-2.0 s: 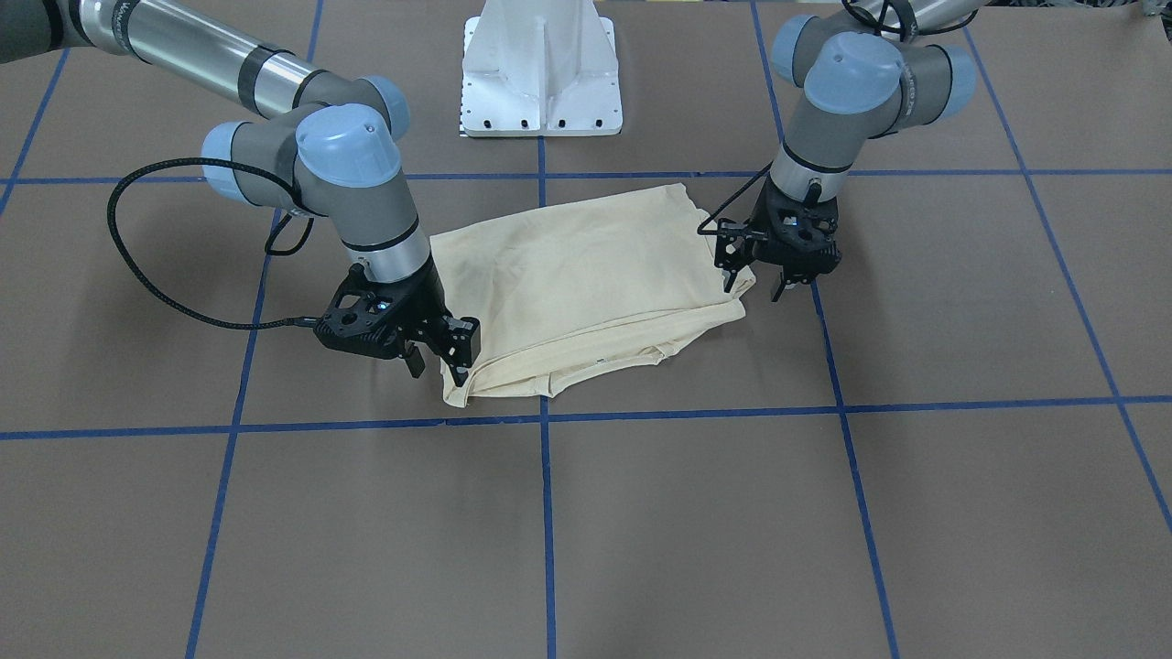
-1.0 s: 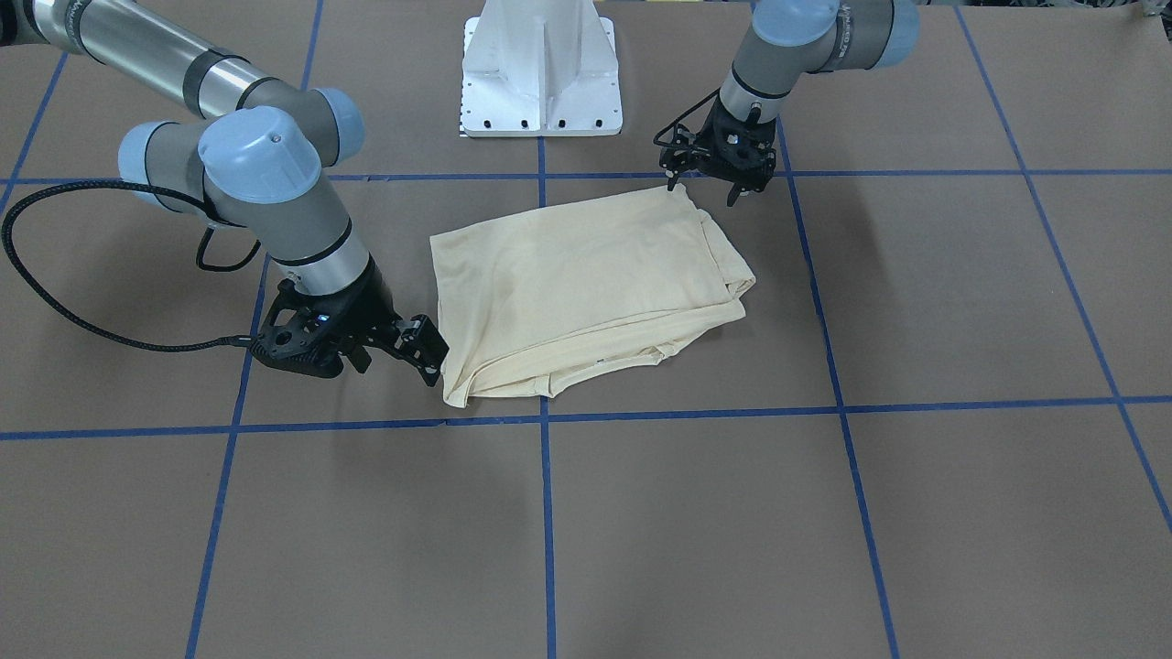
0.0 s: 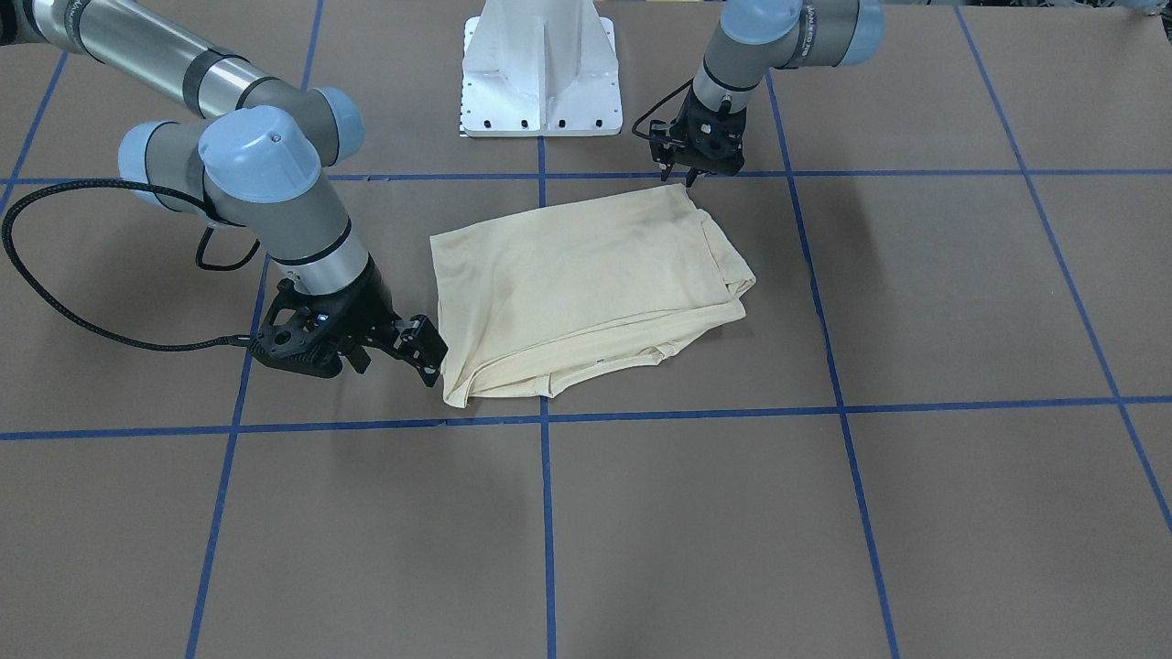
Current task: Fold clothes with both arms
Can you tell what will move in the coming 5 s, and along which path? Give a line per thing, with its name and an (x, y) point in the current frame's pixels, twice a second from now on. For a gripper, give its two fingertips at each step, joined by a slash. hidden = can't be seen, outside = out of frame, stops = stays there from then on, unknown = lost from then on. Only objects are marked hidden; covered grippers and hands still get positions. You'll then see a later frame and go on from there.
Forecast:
cream folded garment: (586, 289) (586, 289) (586, 289) (586, 290) (601, 305) (636, 335) (673, 385) (705, 439) stops
robot's left gripper: (688, 185)/(665, 180) (689, 187)/(666, 181) (685, 189)/(666, 185) (676, 188)/(676, 188) (697, 211)/(697, 211) (777, 304)/(777, 304) (821, 486)/(820, 486) (889, 565)/(867, 556) (940, 541)/(862, 500) (928, 526)/(852, 489) (926, 525)/(849, 487)
robot's right gripper: (432, 381)/(368, 369) (432, 381)/(369, 369) (432, 381)/(369, 369) (432, 381)/(369, 369) (432, 381)/(369, 369) (433, 380)/(369, 369) (434, 380)/(370, 368) (439, 379)/(375, 368) (519, 384)/(455, 371) (614, 384)/(556, 369) (598, 372)/(583, 369)

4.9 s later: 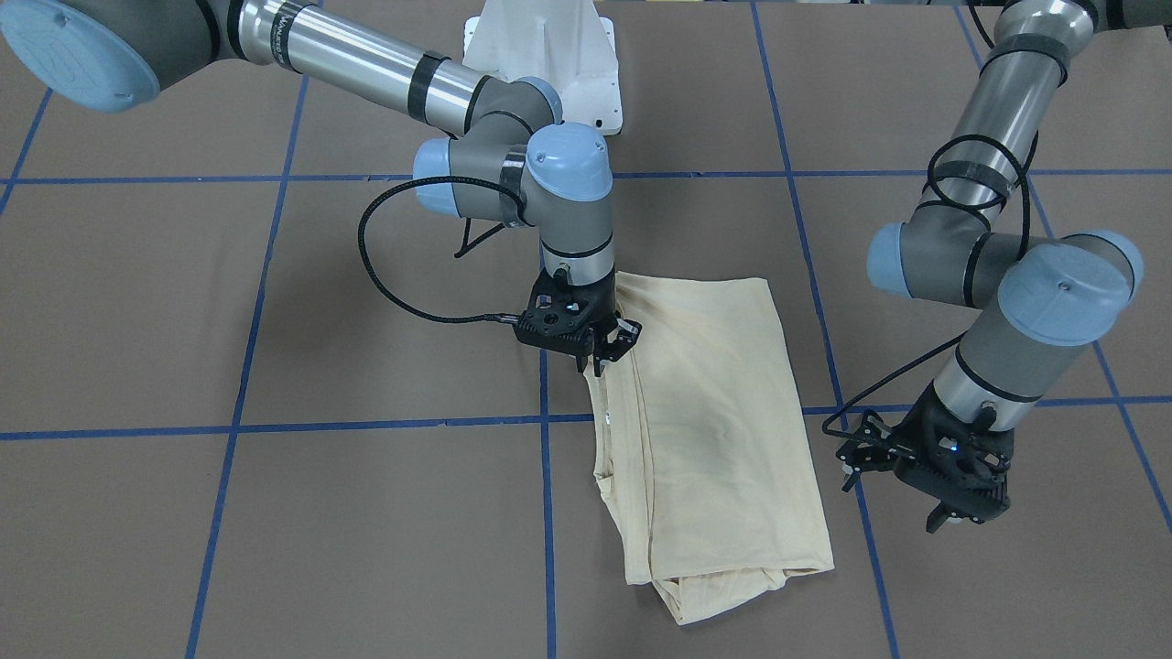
cream folded garment: (705, 439) (705, 439) (705, 439) (704, 439) (703, 438) (702, 438) (655, 412) (602, 382) stops
robot's right gripper: (599, 373)/(583, 369) (595, 368)/(580, 364) (594, 364)/(576, 360) (593, 364)/(574, 359) (590, 365)/(571, 360) (583, 362)/(583, 362) (521, 341)/(520, 340) (485, 292)/(484, 292) (491, 296)/(469, 293) (544, 310)/(482, 297) (562, 328)/(501, 314)

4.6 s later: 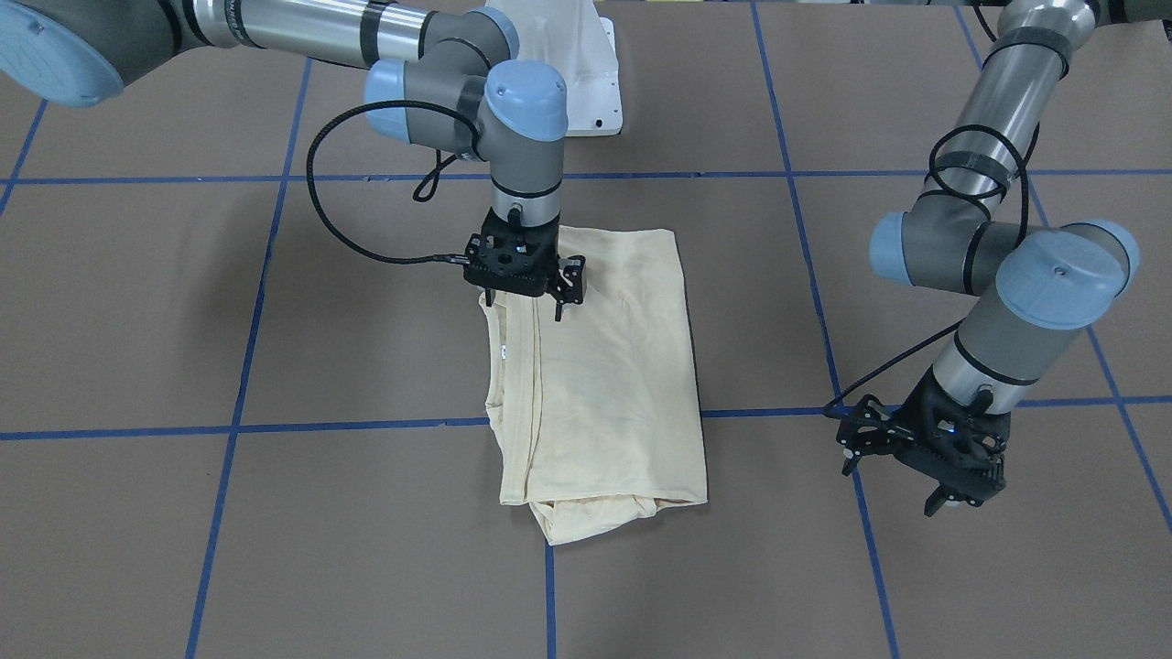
robot's left gripper: (924, 509)/(849, 472) (923, 509)/(848, 471) (923, 509)/(848, 471) (921, 508)/(846, 470) (919, 507)/(844, 469) (919, 506)/(844, 468) (919, 505)/(844, 467) (919, 501)/(844, 463) (870, 422)/(800, 391) (736, 300)/(678, 277) (682, 260)/(631, 248)
robot's right gripper: (555, 317)/(493, 304) (558, 328)/(497, 315) (545, 328)/(484, 317) (540, 330)/(480, 320) (536, 331)/(476, 322) (517, 332)/(457, 324) (441, 318)/(378, 313) (427, 304)/(359, 301) (462, 299)/(396, 298) (448, 303)/(386, 303) (447, 304)/(385, 304)

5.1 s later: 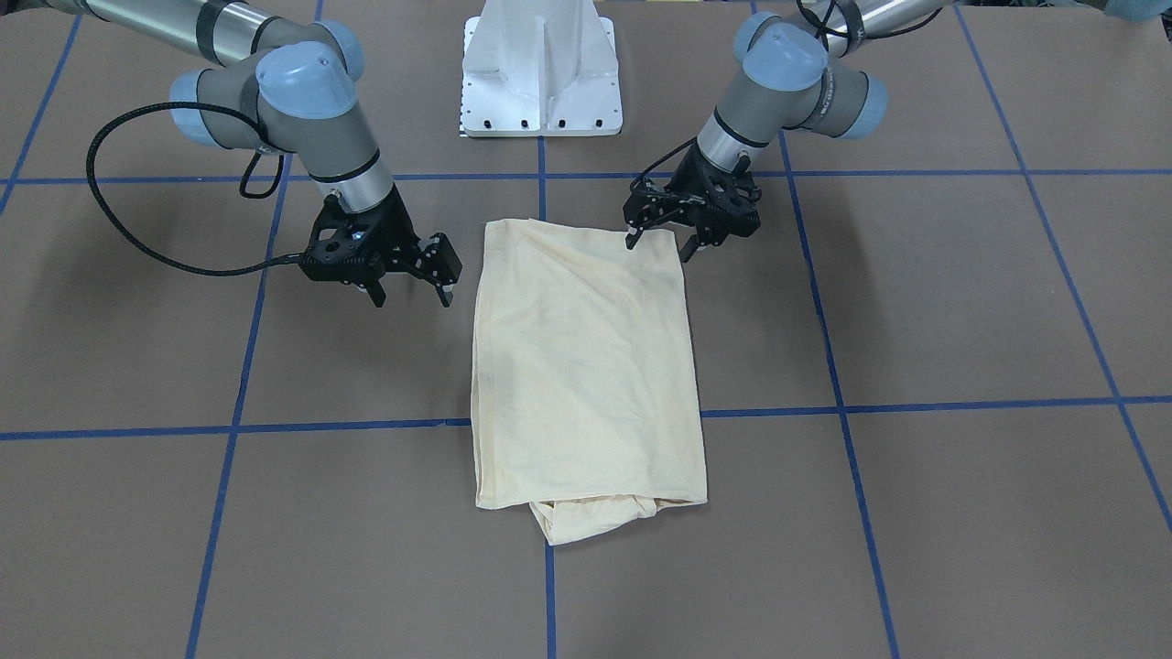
robot's left gripper: (680, 259)/(630, 248) (670, 254)/(639, 248) (682, 244)/(650, 241) (682, 244)/(651, 241) (675, 239)/(646, 236) (672, 237)/(645, 234) (672, 238)/(648, 235) (675, 238)/(649, 236) (674, 239)/(650, 237) (662, 238)/(661, 238) (661, 238)/(660, 238)
robot's right gripper: (447, 304)/(385, 304) (446, 304)/(385, 304) (447, 303)/(385, 303) (447, 303)/(386, 303) (447, 303)/(386, 303) (448, 303)/(386, 303) (448, 303)/(387, 303) (449, 302)/(388, 302) (451, 301)/(389, 301) (458, 297)/(398, 295) (500, 276)/(448, 259)

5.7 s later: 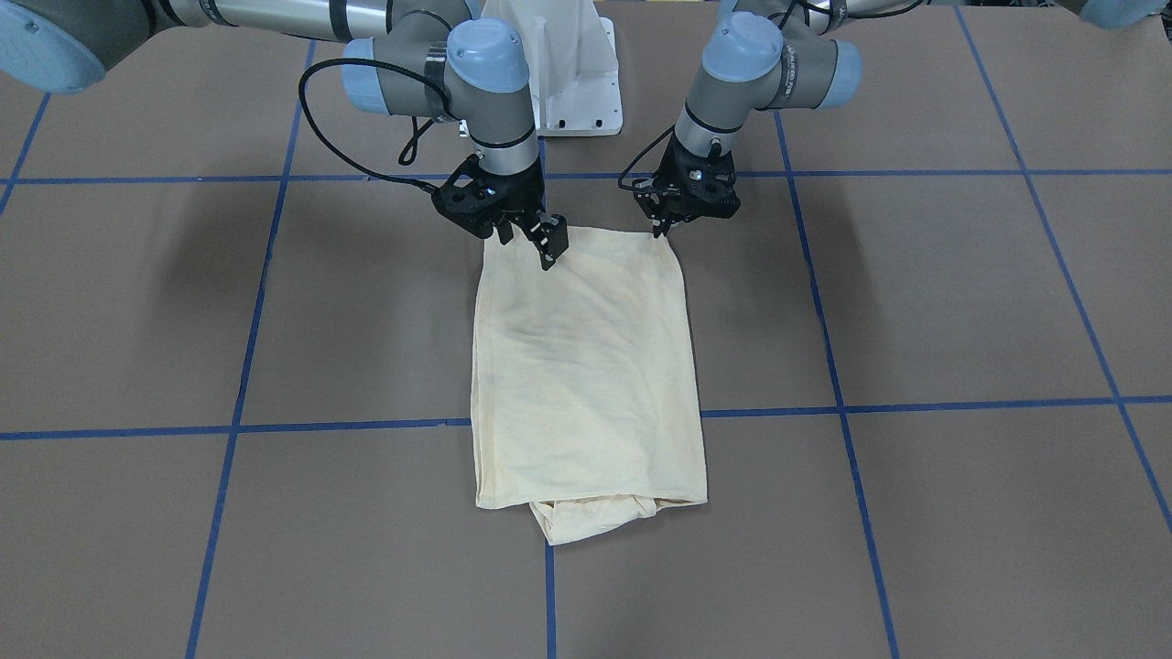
cream folded garment: (586, 373) (586, 373) (586, 374) (586, 376) (586, 377) (581, 364) (576, 350) (570, 336) (540, 264) (526, 248) (529, 287)
robot's left gripper: (659, 237)/(658, 237) (658, 235)/(657, 235) (658, 235)/(657, 235) (658, 235)/(657, 234) (658, 234)/(657, 234) (658, 234)/(657, 234) (654, 232)/(653, 232) (626, 186)/(625, 186) (597, 86)/(596, 86) (596, 125)/(595, 125) (622, 230)/(622, 229)
robot's right gripper: (547, 266)/(507, 242) (541, 260)/(505, 237) (540, 262)/(507, 240) (540, 265)/(511, 245) (545, 265)/(522, 247) (541, 256)/(539, 254) (542, 258)/(540, 256) (516, 216)/(514, 215) (493, 111)/(491, 110) (487, 179)/(485, 178) (478, 264)/(476, 263)

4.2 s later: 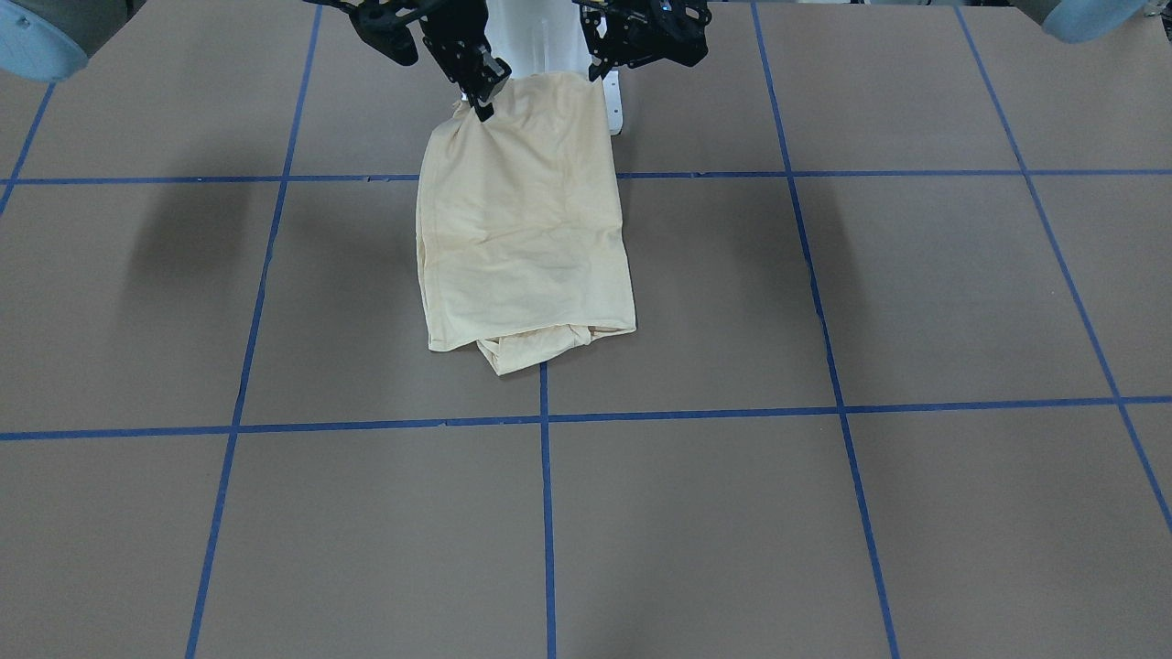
cream folded garment: (524, 227) (527, 266) (530, 293) (530, 299) (531, 305) (531, 309) stops
robot's left gripper: (594, 79)/(594, 79) (606, 178)/(606, 177) (626, 269)/(625, 269) (631, 296)/(620, 295) (698, 316)/(637, 299) (725, 325)/(658, 303) stops
robot's right gripper: (487, 118)/(484, 117) (482, 233)/(480, 232) (489, 287)/(486, 285) (493, 340)/(486, 337) (509, 344)/(454, 324) (551, 293)/(489, 283) (544, 301)/(481, 298) (542, 380)/(476, 379) (533, 437)/(459, 436) (548, 390)/(477, 389) (541, 346)/(477, 346)

